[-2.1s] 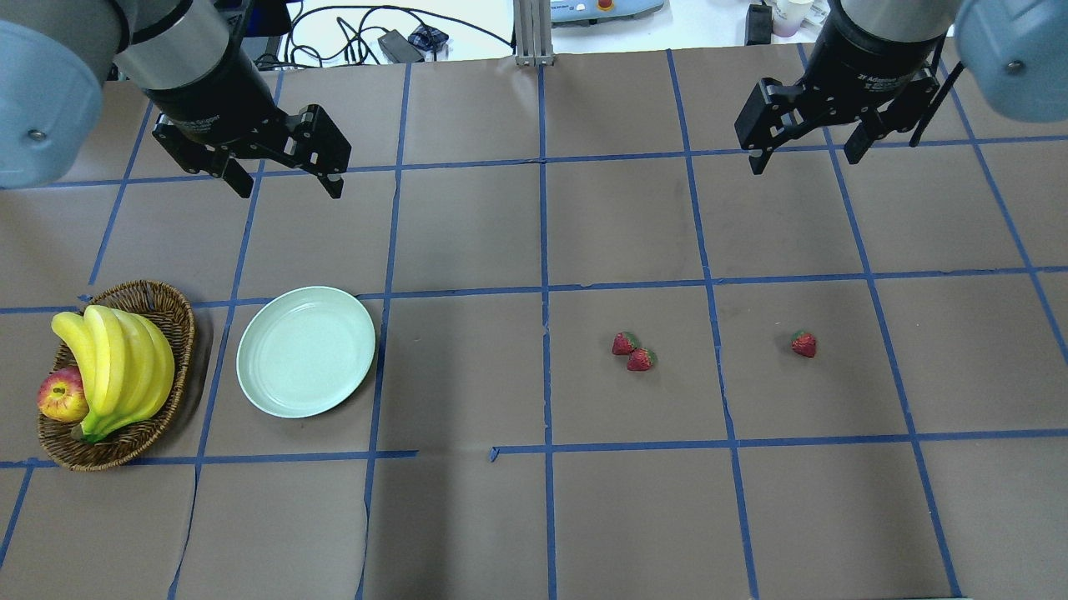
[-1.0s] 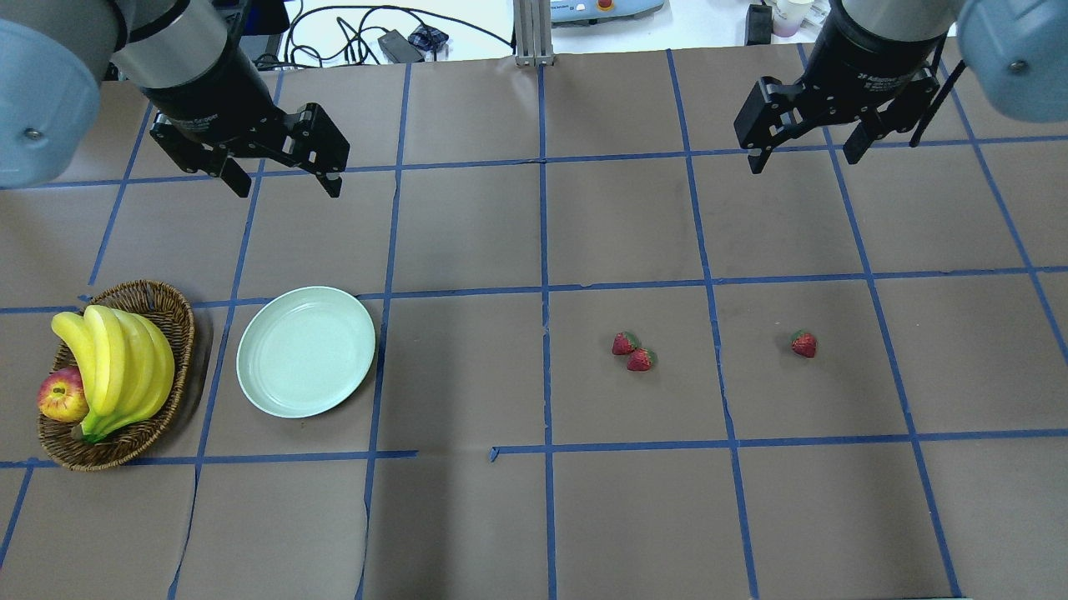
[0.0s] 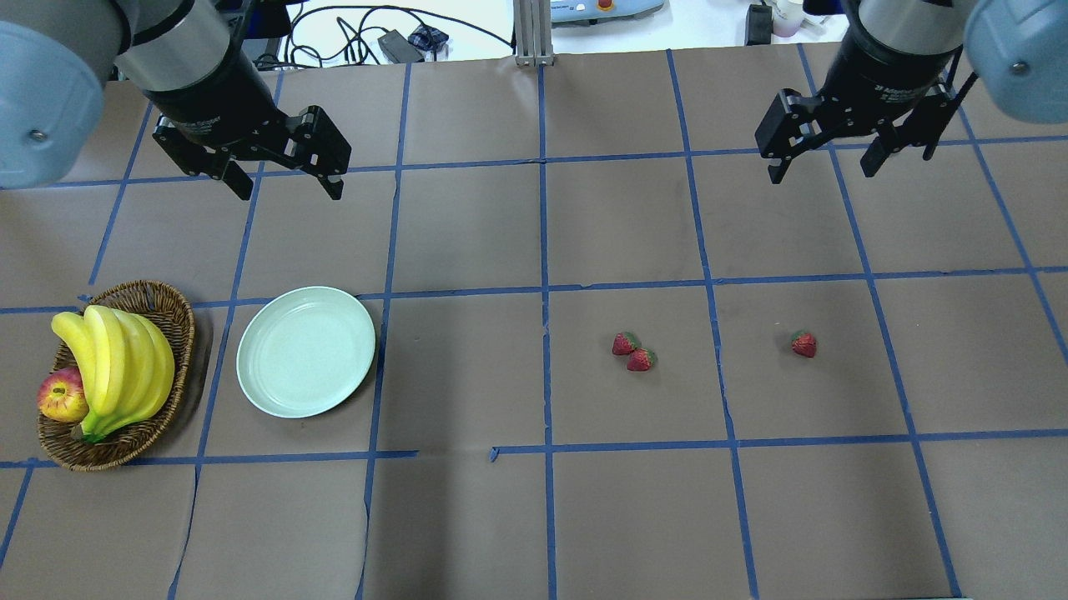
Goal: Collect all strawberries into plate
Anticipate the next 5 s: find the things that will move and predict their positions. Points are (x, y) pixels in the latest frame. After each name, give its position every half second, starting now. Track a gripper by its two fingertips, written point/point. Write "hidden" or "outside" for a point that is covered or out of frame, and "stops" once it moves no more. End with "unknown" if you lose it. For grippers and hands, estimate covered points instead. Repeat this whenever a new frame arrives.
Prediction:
red strawberry: (804, 343) (804, 343) (804, 343) (804, 343) (804, 343) (804, 343) (804, 343) (805, 343) (808, 341) (786, 317) (723, 285)
robot's right gripper: (775, 176)/(861, 170) (775, 230)/(850, 229) (757, 299)/(822, 300) (772, 333)/(834, 331) (776, 346)/(834, 345) (781, 352)/(836, 350) (784, 352)/(830, 351) (786, 350)/(826, 348) (795, 347)/(817, 347) (785, 325)/(808, 324) (712, 288)/(734, 287)

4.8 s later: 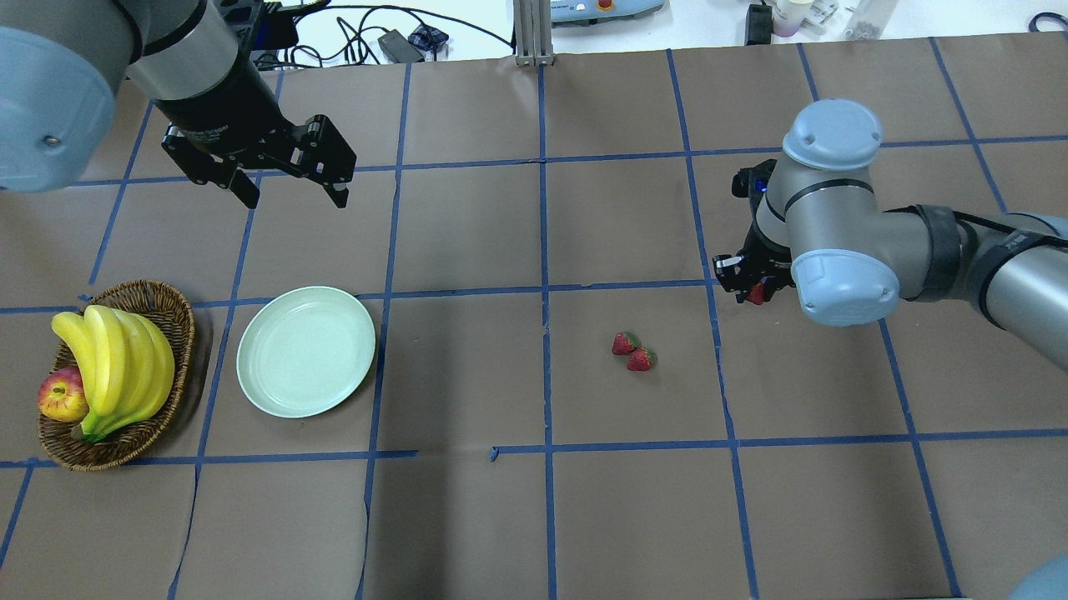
red strawberry: (756, 292) (660, 271) (562, 274) (510, 310) (497, 328) stops
robot's right gripper: (743, 297)/(765, 296) (647, 275)/(669, 275) (553, 277)/(574, 278) (496, 315)/(518, 317) (486, 331)/(510, 333) (479, 311)/(539, 315) (571, 287)/(633, 287) (621, 322)/(683, 318) (598, 351)/(658, 340) (601, 367)/(658, 349) (603, 369)/(656, 352)

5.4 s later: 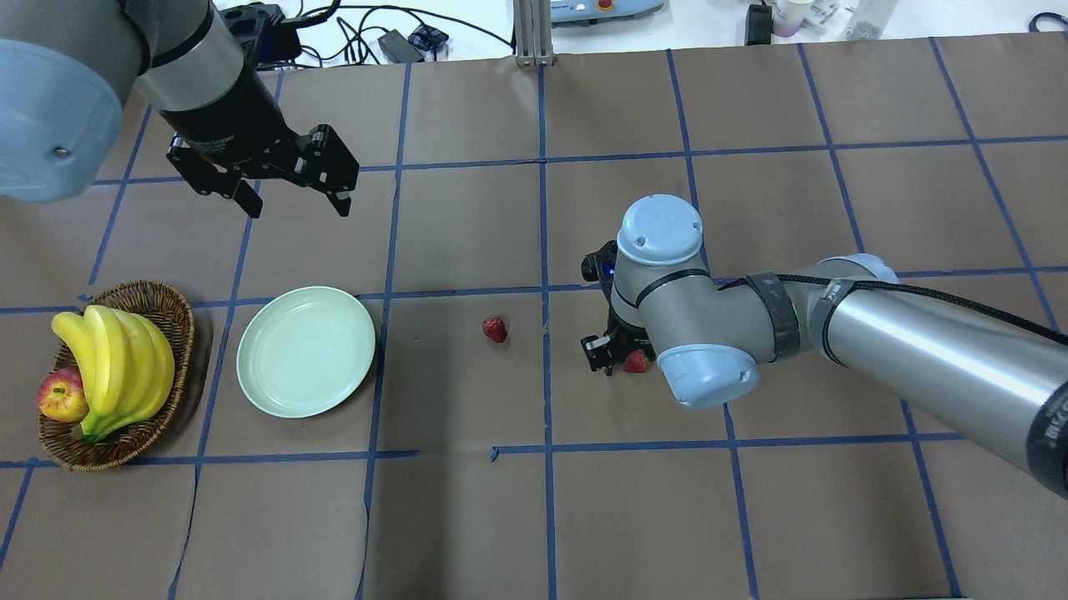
red strawberry: (637, 362) (633, 365) (625, 353) (609, 340) (551, 328) (489, 315) (473, 322) (457, 329) stops
robot's right gripper: (609, 369)/(650, 355) (619, 371)/(643, 363) (618, 365)/(641, 357) (598, 345)/(623, 340) (536, 329)/(563, 328) (471, 314)/(496, 316) (449, 325)/(474, 327) (438, 327)/(476, 330) (410, 303)/(472, 309) (490, 301)/(552, 303) (585, 320)/(646, 318)

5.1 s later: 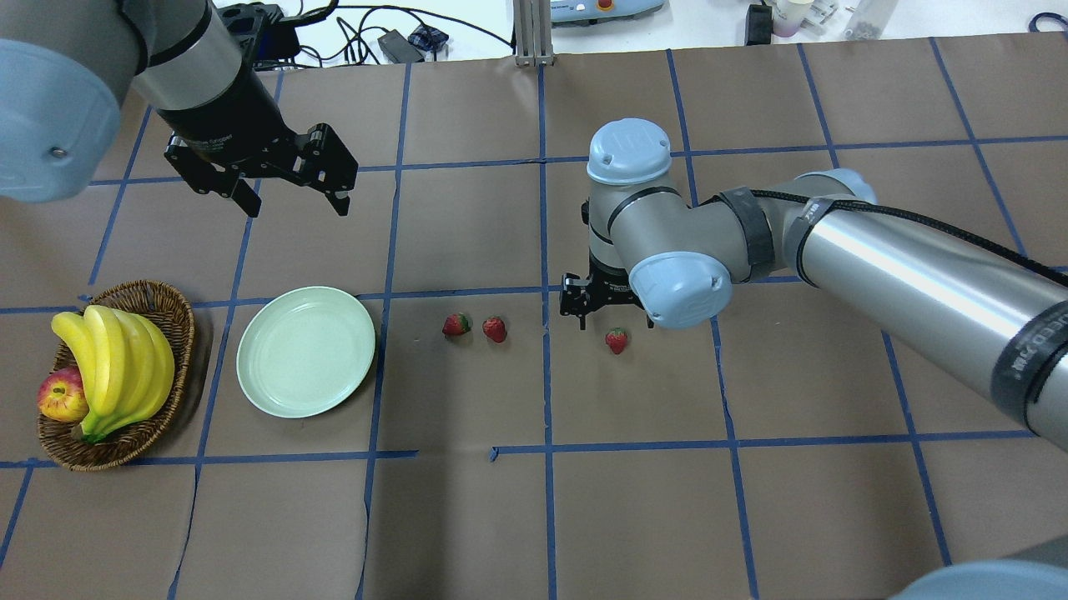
red strawberry: (616, 340) (617, 340) (619, 340) (602, 319) (533, 318) (477, 371) (471, 388) stops
robot's right gripper: (588, 324)/(649, 322) (591, 338)/(648, 337) (608, 351)/(635, 351) (597, 329)/(617, 329) (526, 329)/(547, 329) (468, 381)/(488, 382) (461, 399)/(481, 399) (460, 400)/(489, 400) (453, 375)/(512, 378) (538, 290)/(607, 298) (665, 194)/(749, 199)

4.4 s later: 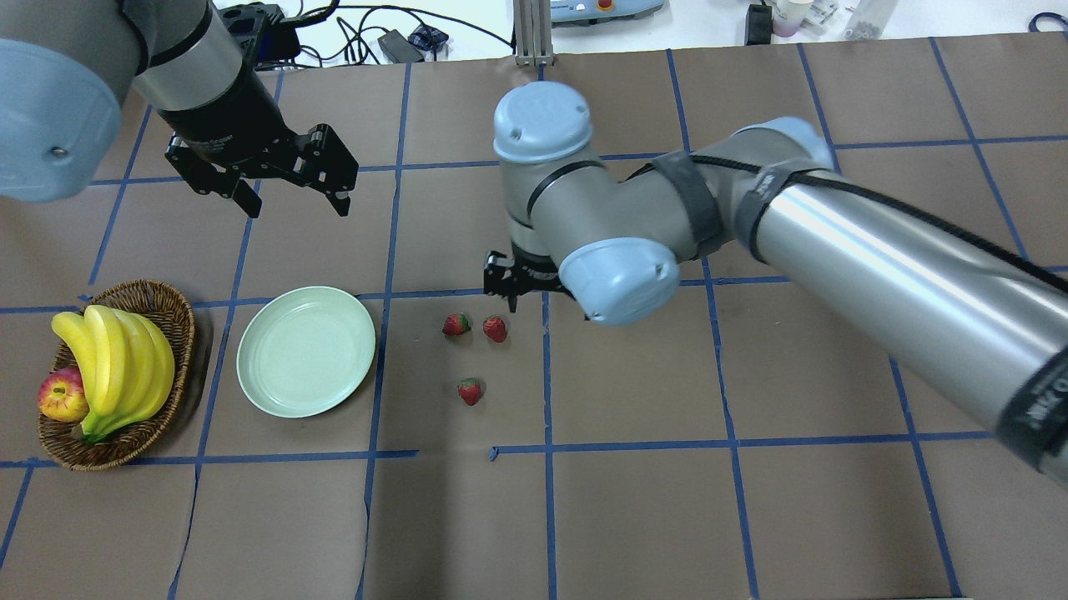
robot's left gripper: (262, 212)/(343, 209) (263, 214)/(345, 211) (274, 223)/(354, 221) (280, 225)/(360, 223) (280, 225)/(360, 224) (280, 225)/(360, 224) (283, 227)/(363, 226) (304, 248)/(378, 249) (344, 261)/(411, 261) (395, 285)/(449, 282) (405, 304)/(460, 299)
robot's right gripper: (516, 311)/(583, 318) (639, 216)/(719, 221) (731, 142)/(822, 149) (746, 188)/(837, 200) (753, 184)/(845, 193) (782, 168)/(875, 166) stops

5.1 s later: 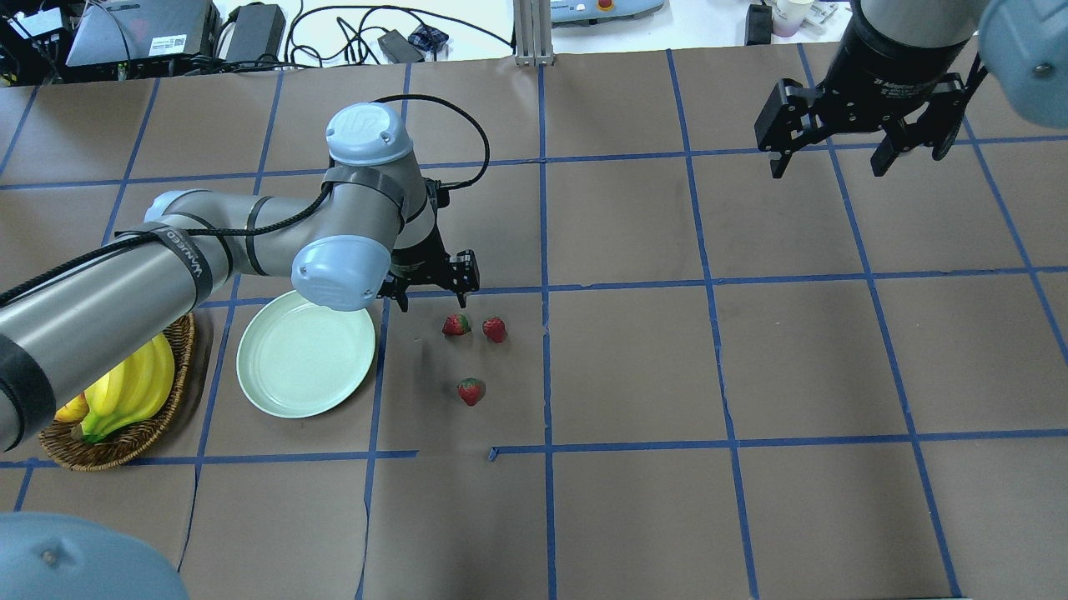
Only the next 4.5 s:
red strawberry: (456, 327) (456, 327) (456, 327) (453, 325) (445, 317) (409, 311) (333, 327) (302, 339) stops
robot's left gripper: (408, 306)/(461, 302) (426, 315)/(477, 311) (428, 326)/(476, 323) (435, 330)/(471, 328) (436, 326)/(459, 325) (403, 315)/(428, 314) (324, 334)/(349, 333) (292, 344)/(316, 345) (285, 335)/(330, 337) (335, 283)/(393, 291)

